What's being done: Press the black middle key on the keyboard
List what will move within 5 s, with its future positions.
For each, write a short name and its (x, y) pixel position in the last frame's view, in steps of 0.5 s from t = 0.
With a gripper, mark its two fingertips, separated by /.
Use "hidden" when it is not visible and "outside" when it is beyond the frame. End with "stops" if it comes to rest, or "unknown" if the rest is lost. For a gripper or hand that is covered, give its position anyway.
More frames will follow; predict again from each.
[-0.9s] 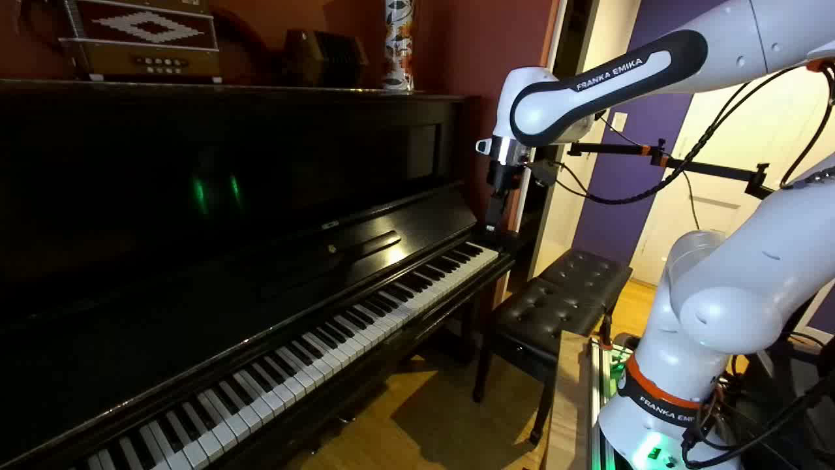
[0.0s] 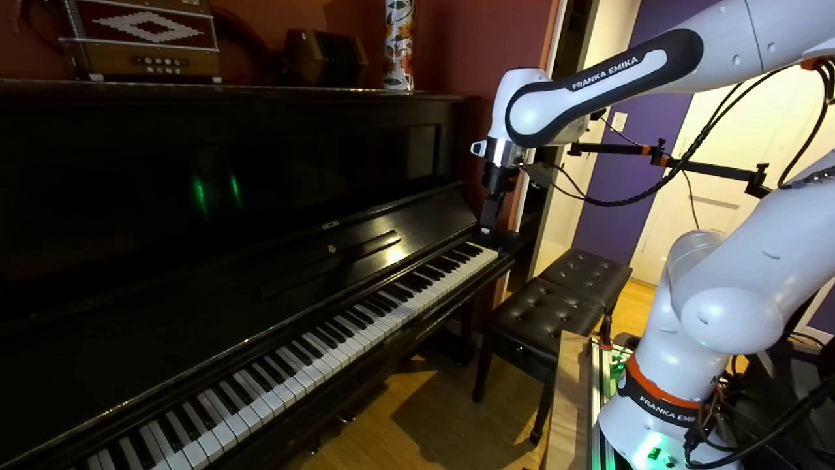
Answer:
gripper: (491, 230)/(485, 242) (462, 261)/(448, 271) (417, 278)/(405, 284) (386, 296)/(386, 296) (380, 303)/(380, 304) (373, 307)/(372, 308) (360, 320)/(360, 321) (352, 324)/(351, 324) (346, 327)/(346, 327) (346, 329)/(345, 329) (339, 323)/(339, 323)

